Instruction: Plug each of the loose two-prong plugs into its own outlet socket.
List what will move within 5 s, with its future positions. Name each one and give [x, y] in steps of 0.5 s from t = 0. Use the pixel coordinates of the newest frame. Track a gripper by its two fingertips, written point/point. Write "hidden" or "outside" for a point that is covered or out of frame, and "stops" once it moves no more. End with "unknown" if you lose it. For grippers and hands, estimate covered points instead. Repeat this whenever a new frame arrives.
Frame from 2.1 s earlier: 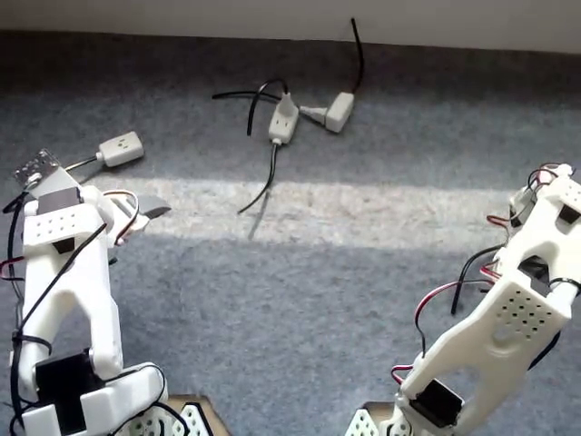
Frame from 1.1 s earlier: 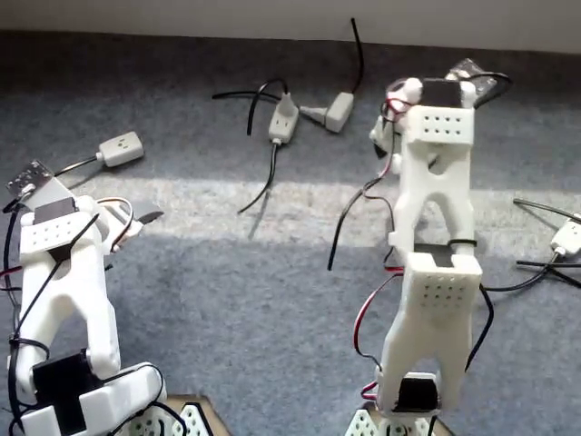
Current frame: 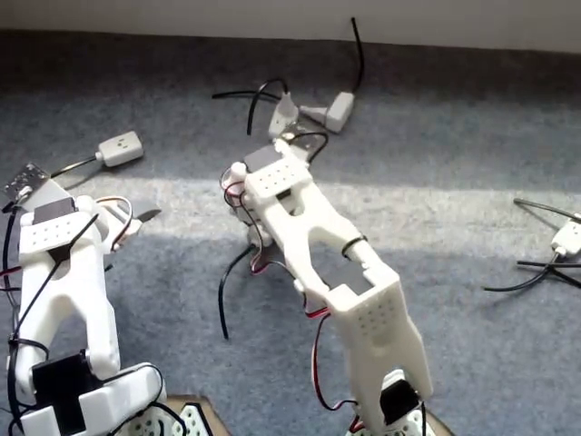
white outlet socket with black cord: [265, 233] [282, 236] [302, 239] stops
white two-prong plug with black cord: [563, 213] [563, 213] [563, 213] [563, 213] [563, 213] [563, 213] [558, 263] [561, 283] stops
left gripper: [162, 211]/[112, 267] [156, 194]/[99, 249] [139, 151]/[72, 205] [153, 131]/[85, 183] [222, 148]/[148, 184] [255, 150]/[176, 180] [265, 152]/[184, 179] [270, 153]/[188, 179] [271, 153]/[189, 180] [274, 155]/[192, 180] [279, 157]/[197, 180]
right gripper: [259, 218]/[281, 234] [278, 212]/[310, 228] [328, 202]/[363, 215] [350, 204]/[383, 214] outside outside outside outside outside outside outside

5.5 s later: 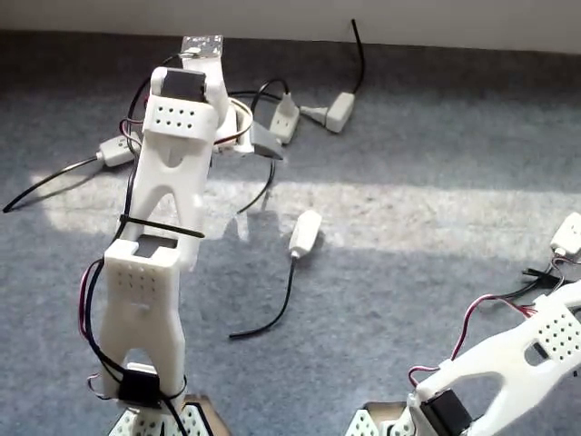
white two-prong plug with black cord: [563, 282] [562, 281] [561, 279] [574, 264] [577, 235] [563, 294] [563, 296] [563, 289] [567, 241] hidden hidden
left gripper: [284, 160]/[202, 181] [282, 159]/[201, 181] [280, 158]/[199, 181] [280, 158]/[199, 181] [280, 158]/[199, 181] [280, 158]/[199, 181] [280, 158]/[199, 181] [280, 158]/[199, 181] [270, 156]/[190, 181] [206, 140]/[130, 179] outside
right gripper: outside outside outside outside outside outside outside outside outside [486, 126]/[501, 131] [316, 185]/[331, 183]

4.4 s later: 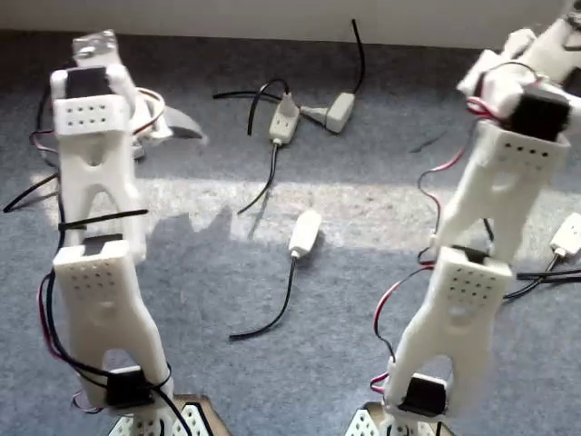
white two-prong plug with black cord: hidden hidden [179, 246] [186, 219] stops
left gripper: [206, 140]/[130, 179] outside outside [67, 159]/[32, 217] [178, 152]/[116, 205] [219, 188]/[168, 236] [210, 178]/[165, 229] [200, 171]/[154, 222] [199, 183]/[156, 224] [193, 197]/[157, 223] [199, 202]/[167, 220]
right gripper: [508, 118]/[524, 124] [339, 177]/[354, 176] [169, 235]/[184, 228] [262, 177]/[290, 174] [429, 127]/[458, 133] [479, 133]/[506, 143] [468, 134]/[496, 144] stops

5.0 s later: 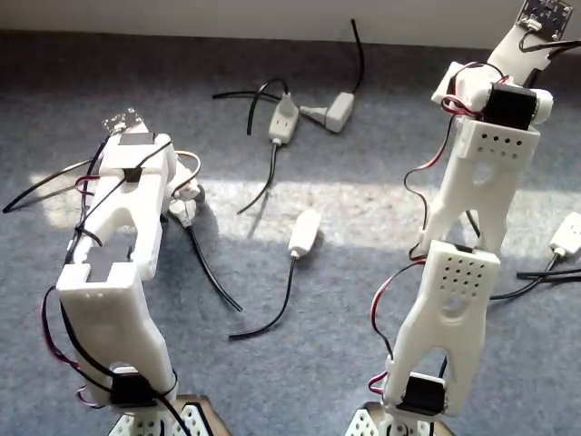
white outlet socket with black cord: [302, 239] [302, 239] [302, 239] [302, 239] [291, 236] [278, 233] [271, 230] stops
white two-prong plug with black cord: [185, 219] [191, 217] [186, 219] [160, 224] [152, 226] [149, 226] [145, 226] [143, 226] hidden [313, 193] [295, 185]
left gripper: [199, 202]/[167, 220] [195, 203]/[177, 213] [190, 206]/[174, 214] [164, 212]/[148, 222] [156, 214]/[139, 224] [151, 215]/[135, 226] [148, 215]/[132, 227] [156, 210]/[139, 220] [202, 183]/[187, 184] [302, 190]/[286, 183] [309, 184]/[288, 175]
right gripper: [468, 134]/[496, 144] [468, 134]/[496, 144] [458, 141]/[486, 149] [332, 182]/[360, 180] [295, 209]/[321, 204] [280, 232]/[305, 226] [277, 231]/[301, 224] [303, 208]/[329, 203] [420, 165]/[447, 169] [450, 149]/[477, 157] [437, 145]/[464, 152]

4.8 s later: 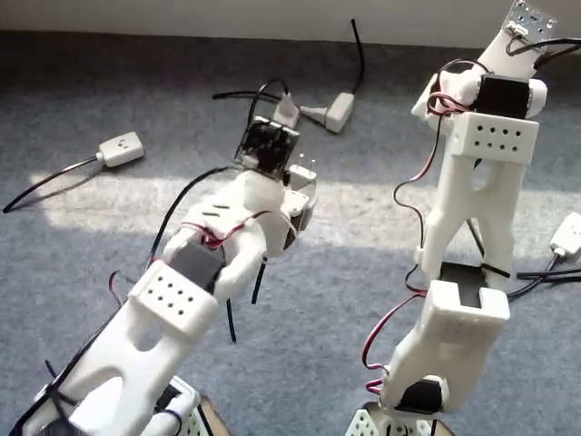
white two-prong plug with black cord: [298, 184] [290, 186] [299, 183] [314, 176] [312, 167] [306, 159] [306, 156] [317, 167] [324, 174] [319, 171] [306, 164]
left gripper: [311, 184]/[292, 176] [306, 183]/[282, 174] [317, 178]/[291, 168] [332, 171]/[307, 161] [328, 162]/[304, 154] [324, 152]/[300, 145] [326, 146]/[301, 139] [337, 160]/[312, 151] [343, 168]/[319, 159] [338, 164]/[315, 156] [324, 161]/[301, 153]
right gripper: [449, 147]/[477, 155] [418, 142]/[446, 147] [374, 146]/[404, 148] [334, 160]/[364, 158] [330, 174]/[360, 171] [349, 172]/[378, 170] [371, 161]/[401, 162] [368, 160]/[398, 161] [357, 161]/[386, 160] [343, 164]/[370, 161] [366, 150]/[395, 151]

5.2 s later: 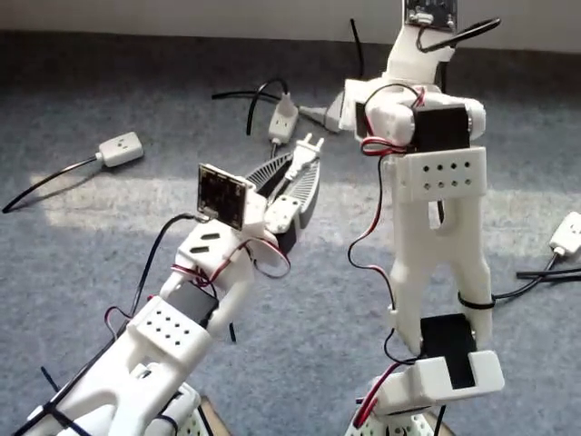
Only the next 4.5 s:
white two-prong plug with black cord: [300, 162] [281, 166] [273, 173] [275, 182] [274, 193] hidden hidden hidden hidden hidden
left gripper: [318, 161]/[294, 153] [296, 165]/[275, 157] [283, 174]/[266, 167] [283, 186]/[267, 179] [282, 206]/[266, 199] [284, 217]/[267, 211] stops
right gripper: [383, 141]/[412, 144] [459, 134]/[488, 144] [461, 134]/[489, 144] [460, 134]/[488, 144] [460, 134]/[488, 144] [460, 134]/[488, 144] [459, 134]/[487, 144] [456, 134]/[484, 144] stops

